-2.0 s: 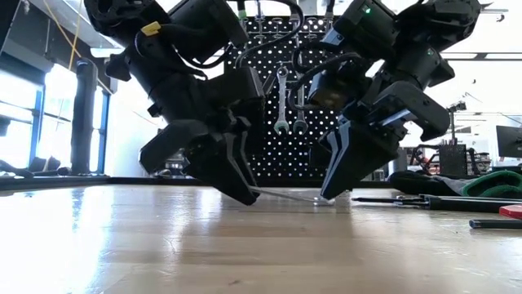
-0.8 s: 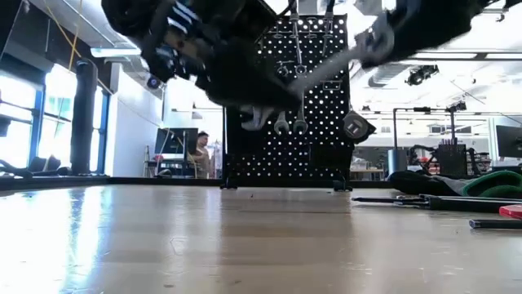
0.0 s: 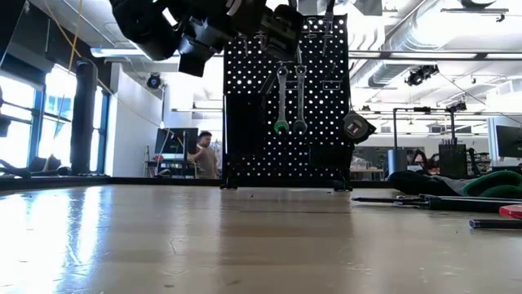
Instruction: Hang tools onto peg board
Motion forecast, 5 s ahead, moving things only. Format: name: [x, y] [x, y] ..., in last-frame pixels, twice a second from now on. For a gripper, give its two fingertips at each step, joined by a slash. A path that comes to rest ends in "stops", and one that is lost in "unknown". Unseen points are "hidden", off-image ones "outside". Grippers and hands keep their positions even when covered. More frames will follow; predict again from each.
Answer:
silver combination wrench: hidden hidden hidden hidden hidden hidden hidden hidden [352, 23] [368, 62] [353, 78]
robot's left gripper: outside outside outside outside outside outside outside outside [286, 23]/[277, 13] [304, 74]/[298, 66] [323, 83]/[321, 78]
robot's right gripper: outside outside outside outside outside outside outside outside outside [379, 60]/[379, 60] [357, 63]/[357, 63]

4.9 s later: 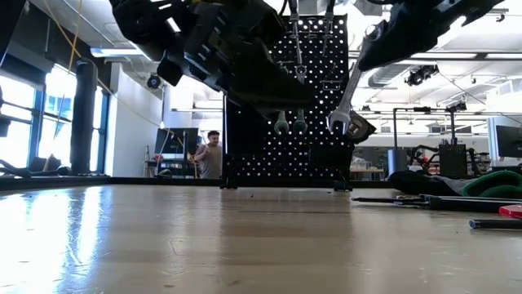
silver combination wrench: [354, 80] [348, 72] [342, 60] [328, 48] [317, 55] [311, 69] [300, 83] [297, 79] [301, 69] [306, 58] [309, 53]
robot's left gripper: [319, 85]/[316, 80] [327, 75]/[327, 72] [319, 66]/[322, 62] [320, 67]/[326, 56] [320, 66]/[321, 66] [313, 81]/[314, 81] [303, 91]/[303, 90] [301, 85]/[301, 85] [304, 82]/[304, 82] [311, 72]/[311, 71] [317, 57]/[317, 57]
robot's right gripper: [361, 66]/[361, 66] [354, 58]/[354, 58] [349, 51]/[349, 51] [339, 33]/[339, 33] [327, 42]/[327, 42] [321, 56]/[320, 58] [322, 52]/[324, 58] [327, 47]/[328, 54] [327, 45]/[328, 53] [340, 48]/[340, 58] [329, 53]/[327, 62]

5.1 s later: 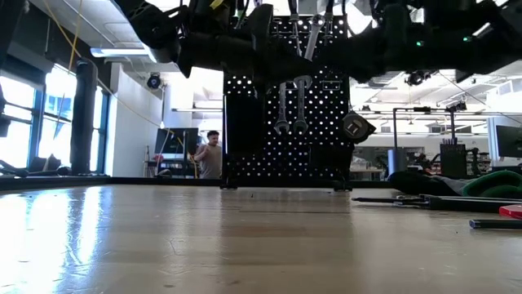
silver combination wrench: [309, 52] [309, 53] [309, 60] [309, 69] [306, 76] [298, 81] [301, 88] [302, 91] stops
robot's left gripper: [317, 56]/[317, 56] [318, 56]/[318, 56] [318, 55]/[318, 55] [312, 74]/[314, 69] [303, 98]/[308, 86] [296, 98]/[299, 85] stops
robot's right gripper: [320, 51]/[319, 59] [295, 56]/[295, 61] [297, 60]/[297, 63] [298, 74]/[298, 74] [298, 79]/[298, 79] [290, 87]/[290, 88] [292, 96]/[292, 96] [291, 97]/[291, 97] [293, 101]/[293, 101] stops

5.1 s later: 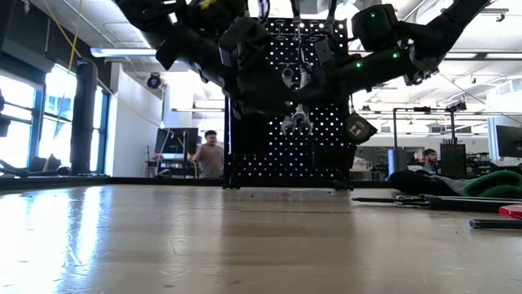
robot's left gripper: [293, 99]/[296, 86] [292, 100]/[295, 87] [291, 102]/[293, 89] [291, 101]/[294, 88] [291, 101]/[294, 88] [291, 102]/[293, 88] [290, 102]/[293, 89] [286, 107]/[287, 94] [285, 101]/[282, 87] [298, 104]/[292, 91] [327, 144]/[326, 138]
robot's right gripper: [294, 102]/[294, 103] [294, 99]/[295, 100] [296, 100]/[297, 101] [297, 100]/[297, 101] [299, 102]/[300, 104] [297, 102]/[300, 105] [305, 95]/[311, 102] [324, 89]/[329, 96] [368, 95]/[370, 103] [428, 93]/[420, 107] [497, 172]/[478, 177]

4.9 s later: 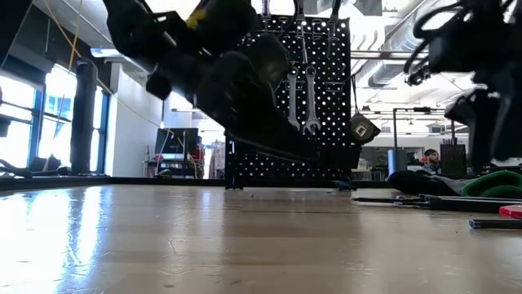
black-handled snips: [439, 203] [439, 203] [444, 203] [426, 203] [408, 203] [392, 202] stops
robot's left gripper: [319, 141]/[318, 134] [337, 155]/[340, 151] [341, 145]/[345, 141] [337, 154]/[340, 151] [320, 179]/[323, 179] [319, 179]/[321, 180] [324, 174]/[324, 174] [323, 186]/[323, 186] [313, 201]/[313, 201] stops
robot's right gripper: [493, 157]/[475, 165] [492, 202]/[475, 201] [488, 207]/[473, 202] [441, 215]/[436, 212] [416, 209]/[411, 206] [415, 208]/[409, 205] [414, 207]/[408, 205] [407, 203]/[401, 201] [404, 200]/[399, 198] [428, 180]/[417, 180] [449, 192]/[434, 190]

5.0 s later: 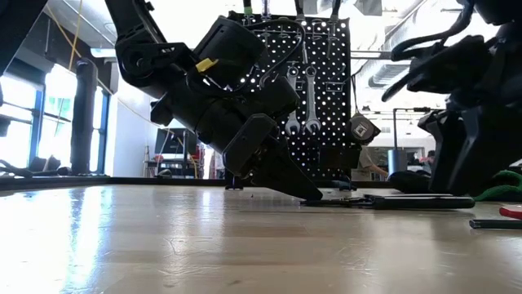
black-handled snips: [389, 202] [389, 202] [389, 203] [374, 182] [358, 158] [344, 134] [343, 127] [343, 125] [345, 122] [354, 133] [354, 131]
robot's left gripper: [311, 203]/[311, 203] [311, 204]/[311, 204] [312, 201]/[312, 201] [321, 146]/[321, 143] [317, 142]/[316, 121] [309, 123]/[303, 103] [300, 116]/[299, 113] [297, 131]/[297, 131] [294, 139]/[294, 139] [298, 151]/[298, 151] [303, 139]/[303, 139]
robot's right gripper: [449, 192]/[434, 190] [453, 221]/[438, 215] [450, 220]/[443, 217] [437, 185]/[430, 182] [412, 147]/[405, 145] [397, 127]/[390, 126] [394, 124]/[394, 124] [414, 118]/[409, 118] [404, 54]/[389, 64] [386, 53]/[377, 64] [388, 84]/[374, 95]

